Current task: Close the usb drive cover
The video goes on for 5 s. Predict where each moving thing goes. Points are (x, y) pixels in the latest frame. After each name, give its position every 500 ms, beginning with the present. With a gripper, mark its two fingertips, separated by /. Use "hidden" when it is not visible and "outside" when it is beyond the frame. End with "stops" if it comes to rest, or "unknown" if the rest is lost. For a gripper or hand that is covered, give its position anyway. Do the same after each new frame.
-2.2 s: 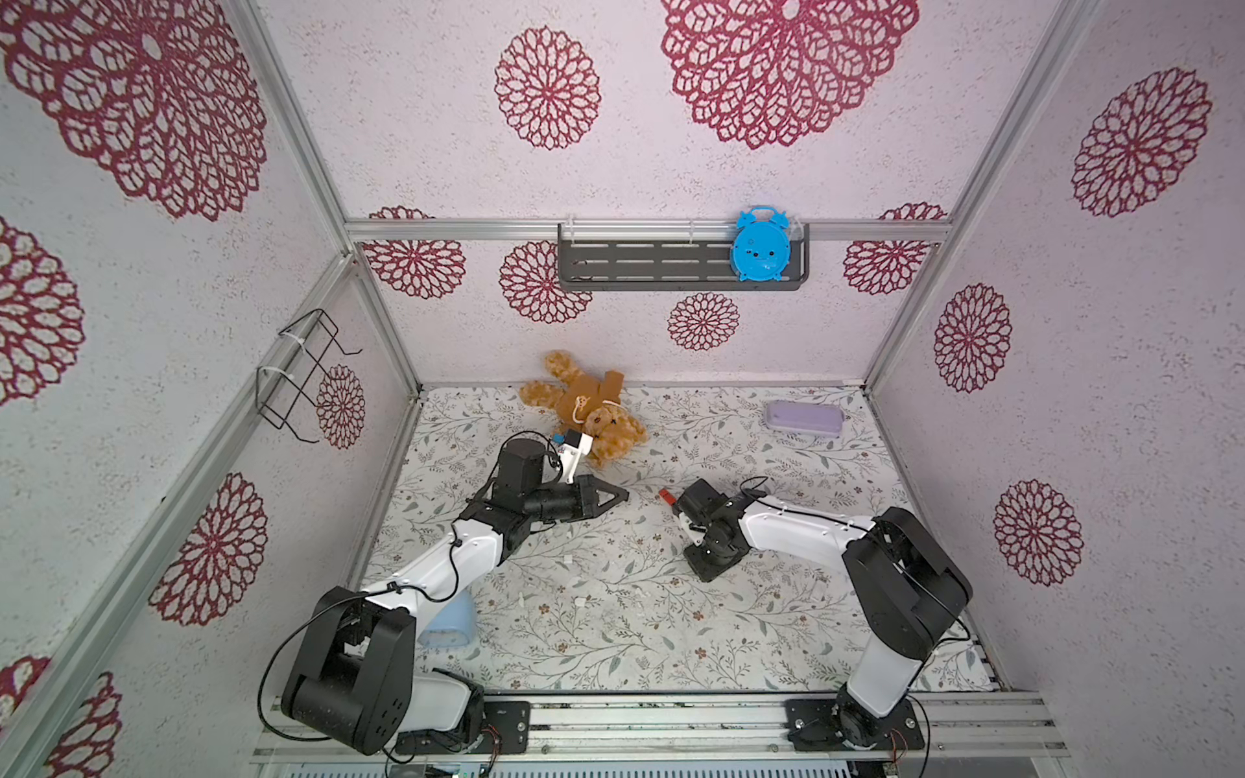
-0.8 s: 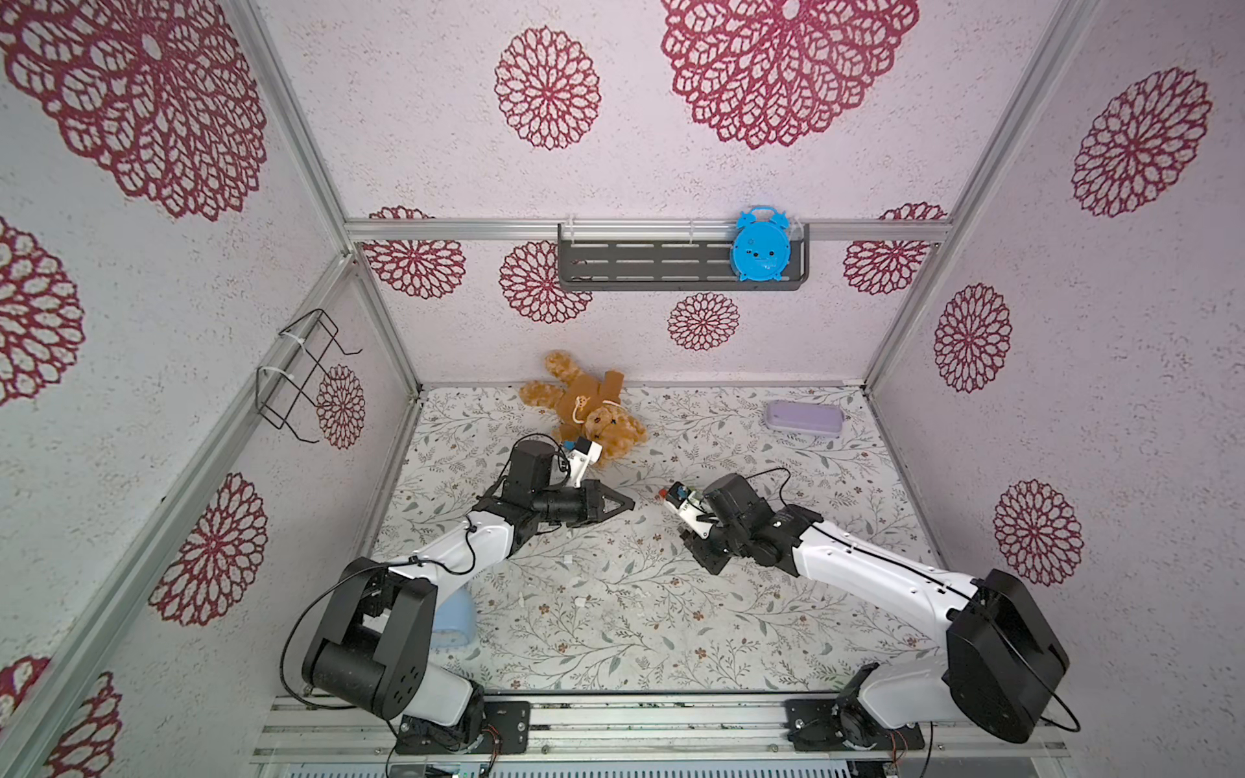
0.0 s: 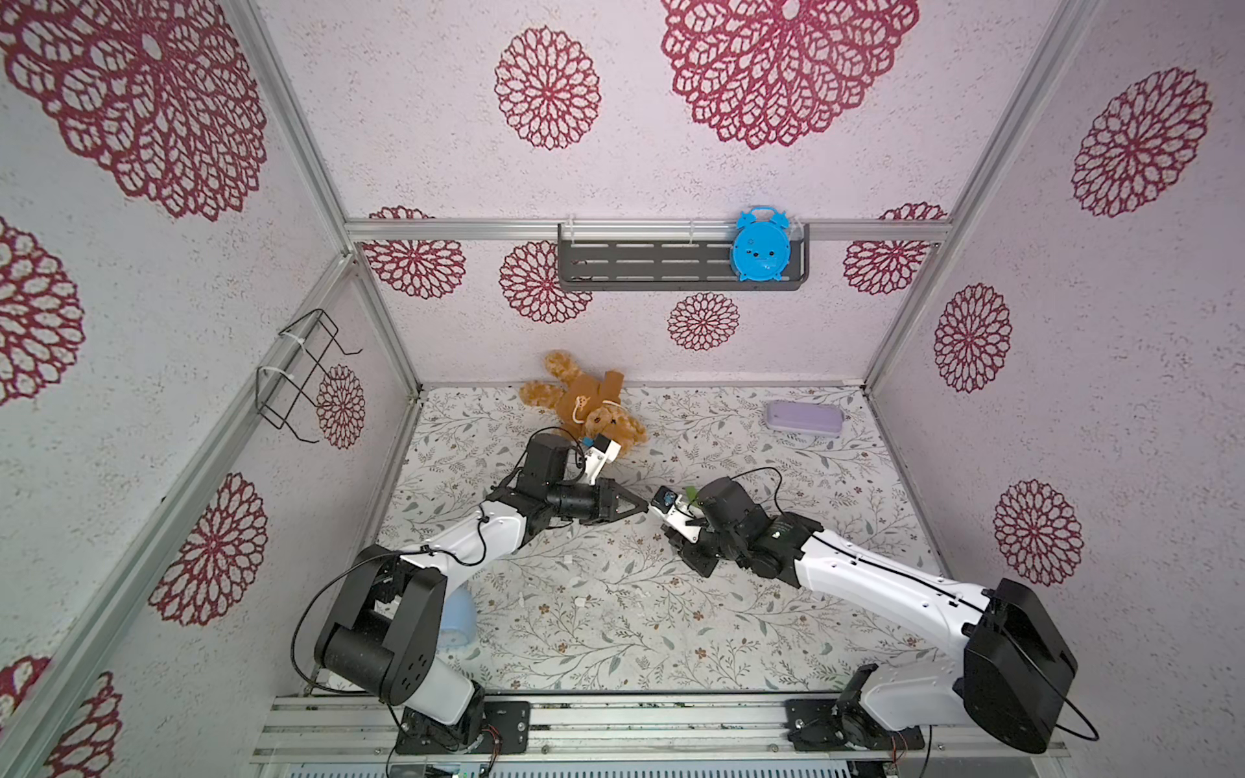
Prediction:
robot's left gripper: (644, 507)/(646, 506) (649, 510)/(651, 509) (651, 514)/(653, 513) (655, 513)/(657, 513) (658, 517)/(660, 517) (658, 516)/(660, 516) (661, 513)/(663, 512) (662, 507)/(666, 507) (628, 478)/(645, 479) (566, 471)/(598, 474) (526, 476)/(574, 475)
robot's right gripper: (673, 543)/(678, 535) (667, 534)/(672, 526) (665, 532)/(670, 524) (666, 530)/(671, 522) (667, 531)/(672, 523) (666, 529)/(670, 521) (669, 526)/(674, 518) (671, 521)/(676, 513) (684, 533)/(689, 526) (709, 514)/(716, 511) (717, 495)/(725, 493)

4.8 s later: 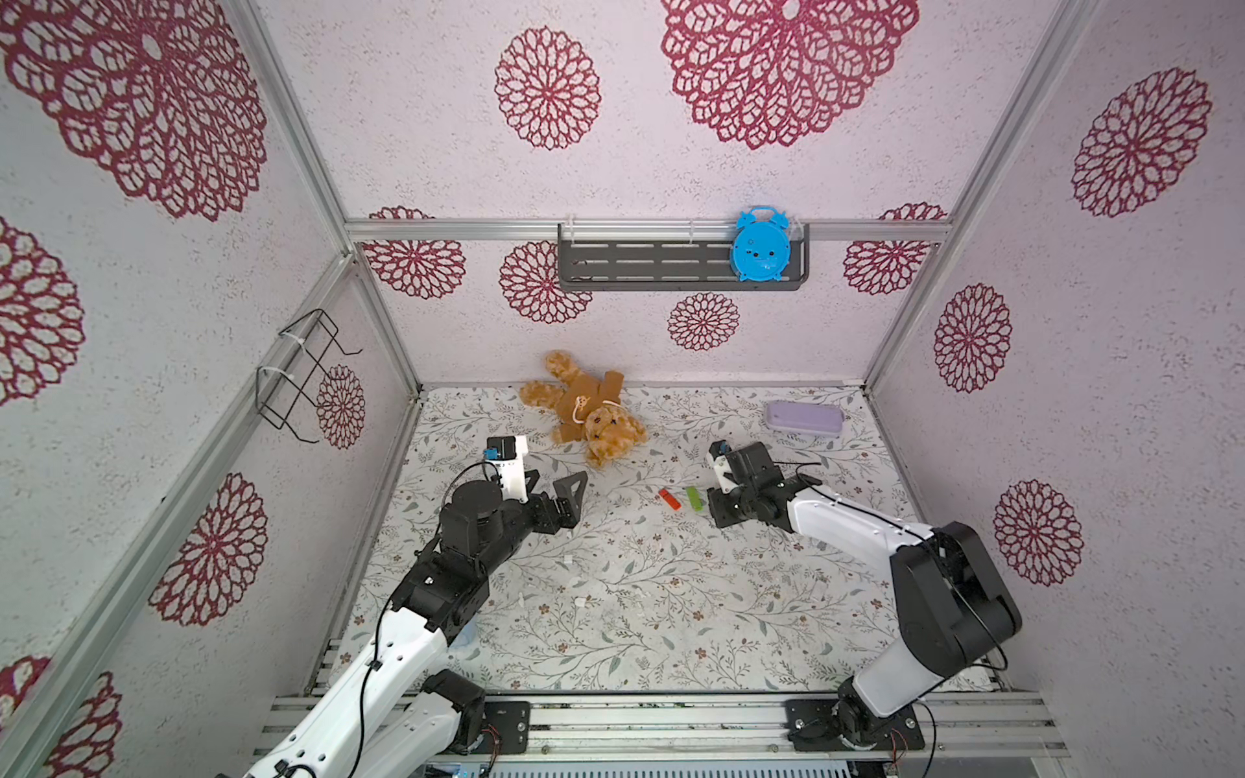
robot's left gripper: (537, 473)/(584, 474) (515, 477)/(565, 475) (510, 484)/(561, 479) (493, 494)/(541, 479) (474, 519)/(516, 494) (458, 529)/(497, 498) (452, 532)/(491, 500) stops
robot's right gripper: (714, 507)/(721, 504) (716, 494)/(723, 492) (713, 499)/(726, 496) (699, 483)/(716, 478) (618, 529)/(630, 513) (587, 557)/(594, 539) (574, 561)/(581, 542) (566, 561)/(572, 540) (571, 570)/(575, 548) stops

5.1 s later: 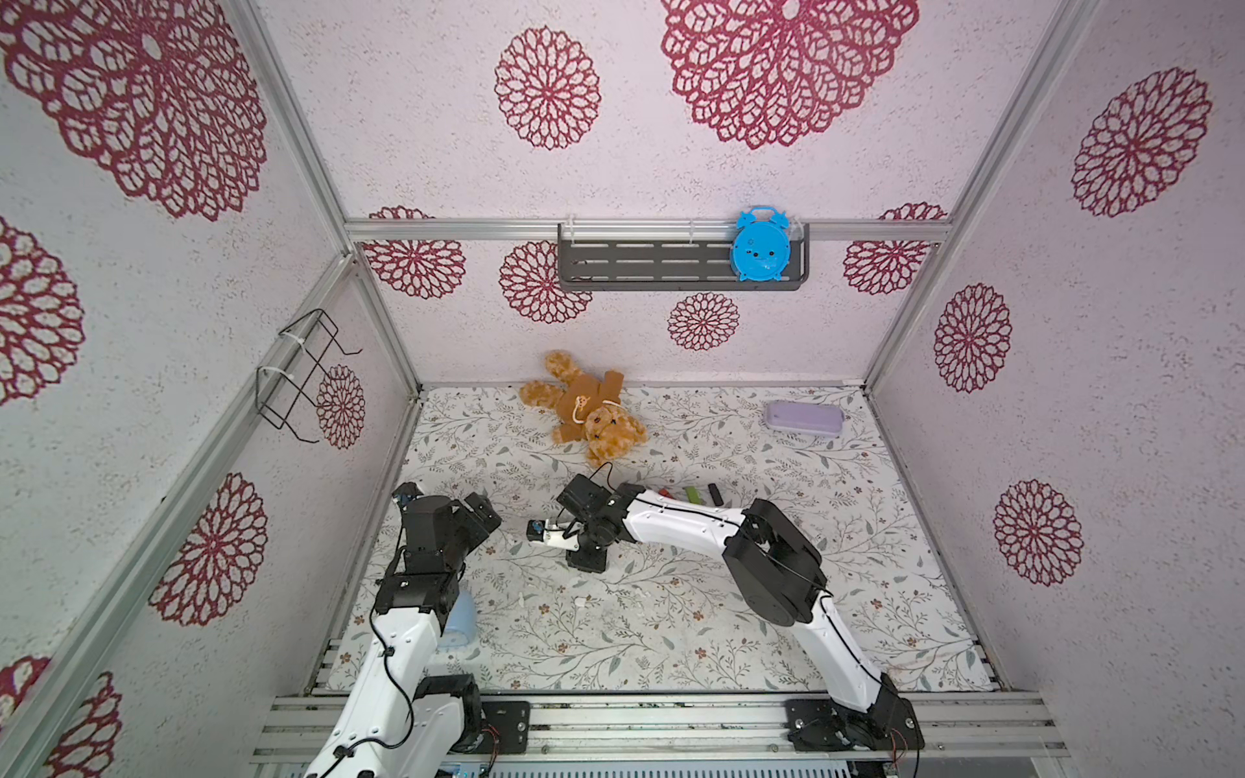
robot's left gripper: (446, 533)/(484, 500) (461, 531)/(498, 500) (478, 528)/(512, 497) (481, 527)/(514, 498) (498, 523)/(529, 496) (569, 522)/(590, 507) (619, 536)/(632, 527) (631, 535)/(639, 529) (633, 535)/(638, 531) (634, 534)/(637, 532) (633, 522)/(635, 520)
robot's right gripper: (574, 562)/(575, 553) (633, 578)/(636, 570) (649, 589)/(654, 575) (651, 590)/(655, 577) (656, 591)/(660, 580) (647, 562)/(651, 552) (643, 550)/(648, 540) (640, 543)/(645, 533) (637, 538)/(642, 528) (637, 538)/(642, 527) (650, 543)/(661, 526)

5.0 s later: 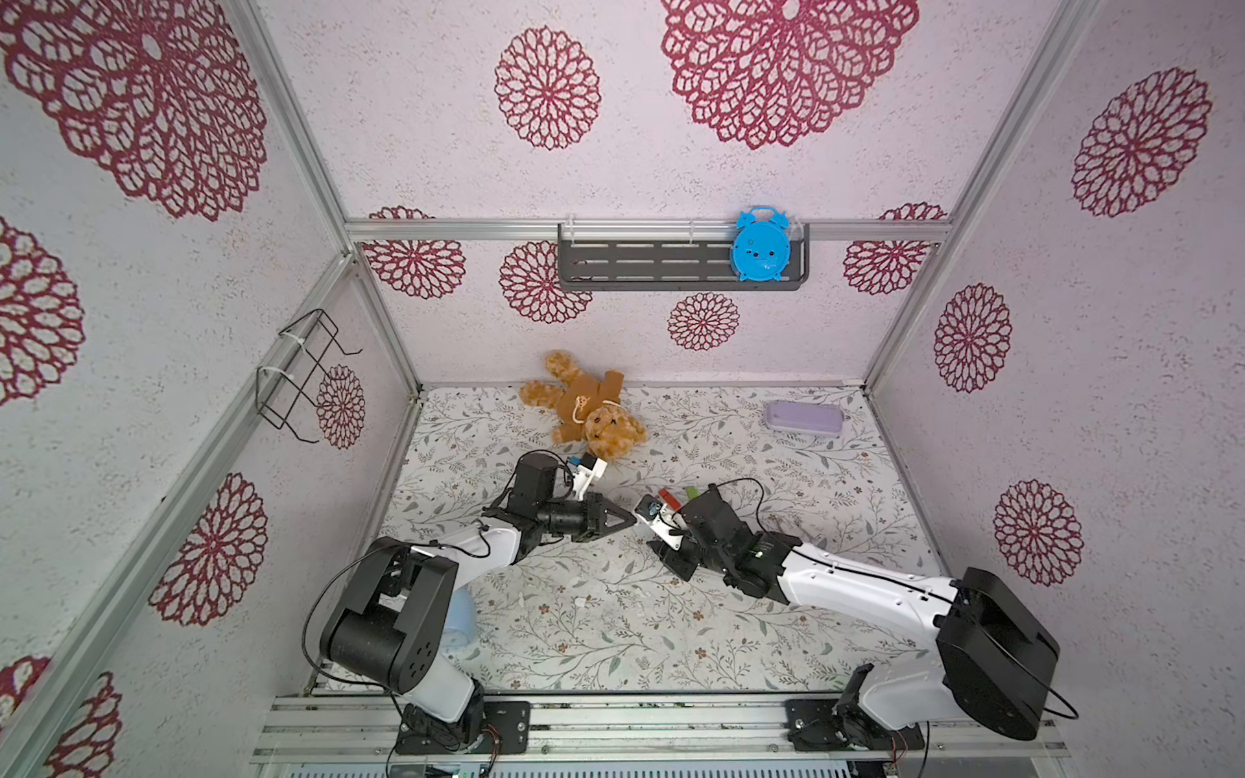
white usb drive: (636, 521) (632, 500) (624, 495) (622, 499) (621, 495) (621, 489) (616, 480) (611, 471) (606, 461) stops
robot's left gripper: (633, 522)/(635, 520) (627, 502)/(629, 501) (620, 497)/(622, 496) (617, 502)/(620, 501) (615, 498)/(618, 497) (616, 492)/(619, 491) (618, 476)/(621, 476) (601, 460)/(604, 459) stops
robot's right gripper: (650, 543)/(661, 526) (720, 511)/(742, 501) (720, 524)/(741, 517) (717, 529)/(736, 521) (736, 517)/(759, 510) (792, 515)/(817, 518) (746, 509)/(768, 506) (717, 515)/(738, 508) (719, 528)/(739, 519) (715, 527)/(731, 519) (715, 538)/(723, 533)

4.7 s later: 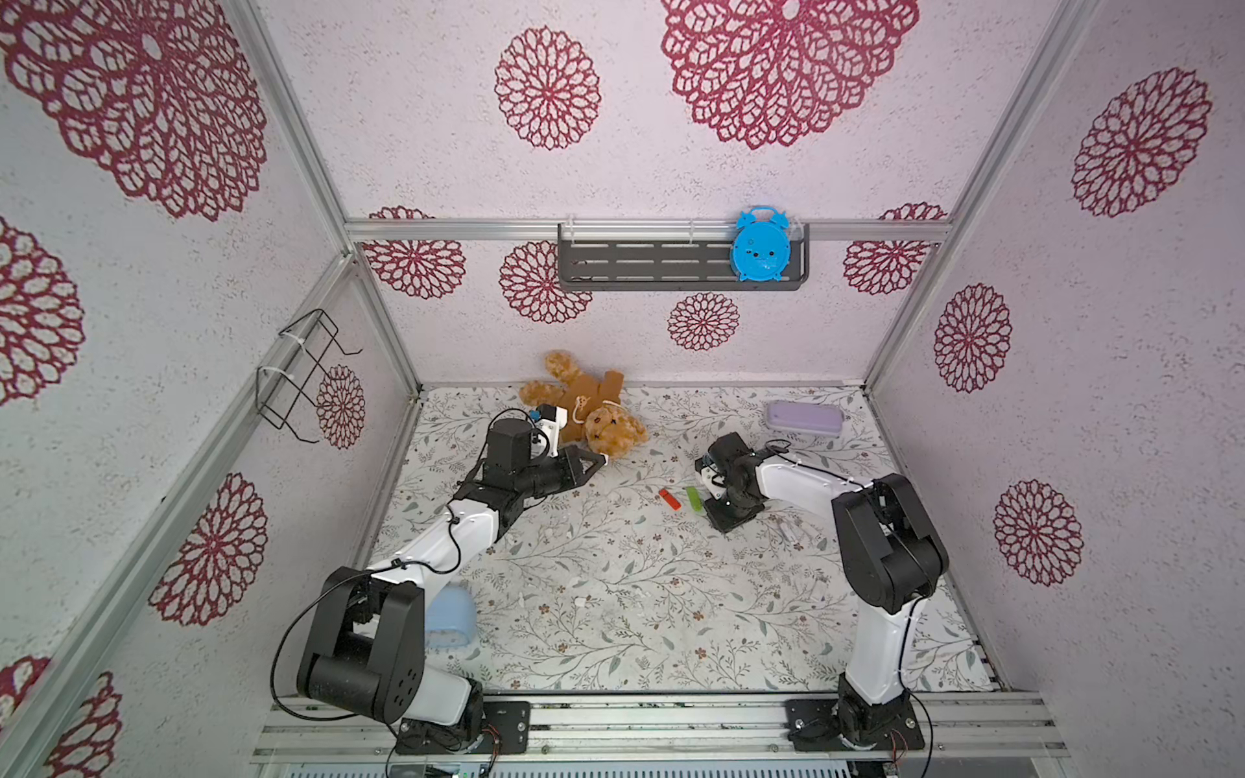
robot's right gripper: (717, 527)/(727, 521) (709, 550)/(717, 544) (699, 559)/(713, 545) (750, 496)/(799, 490) (785, 492)/(830, 505) (818, 555)/(843, 572) (809, 589)/(828, 601) (809, 592)/(820, 599) (762, 594)/(772, 596) (748, 594)/(760, 594) (735, 572)/(744, 571)

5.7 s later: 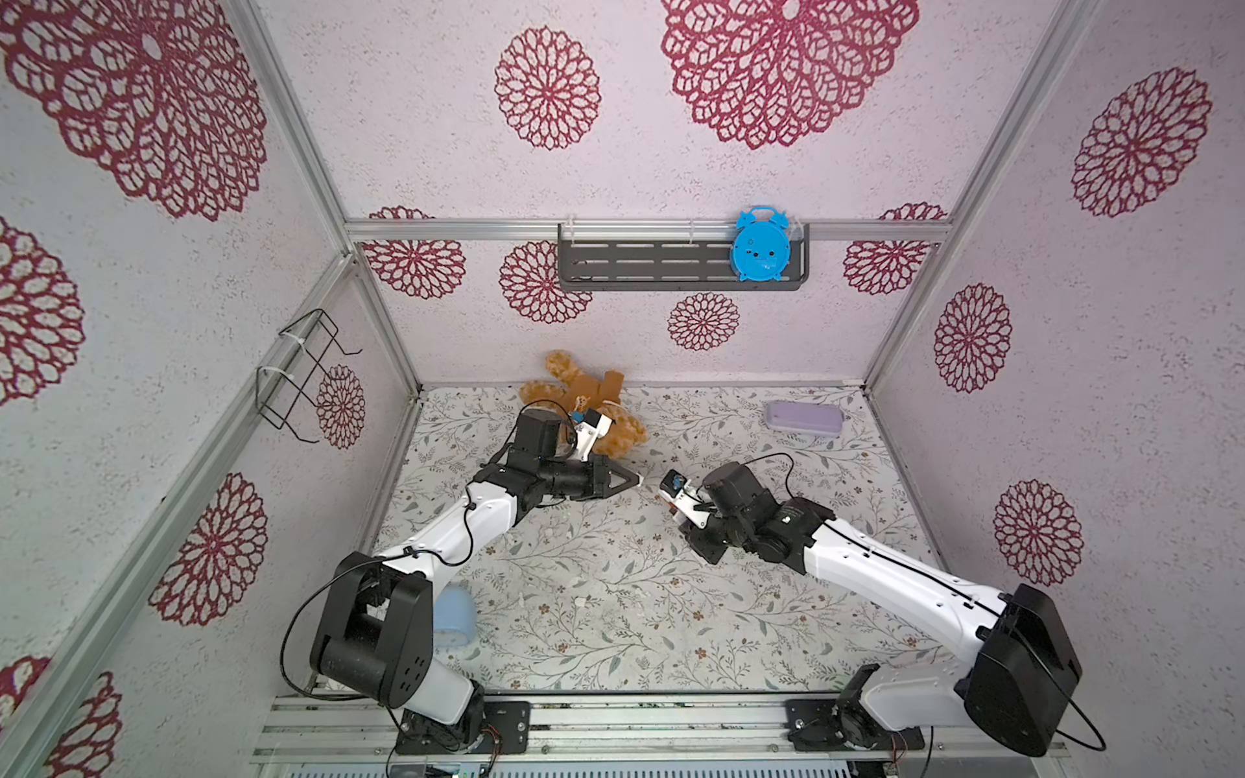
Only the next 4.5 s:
robot's right gripper: (683, 530)/(689, 522) (667, 514)/(672, 506) (658, 506)/(663, 498) (657, 502)/(663, 494) (659, 505)/(664, 497) (659, 505)/(664, 497) (657, 505)/(662, 497) (662, 505)/(667, 496) (660, 500)/(665, 492) (661, 493)/(666, 485)

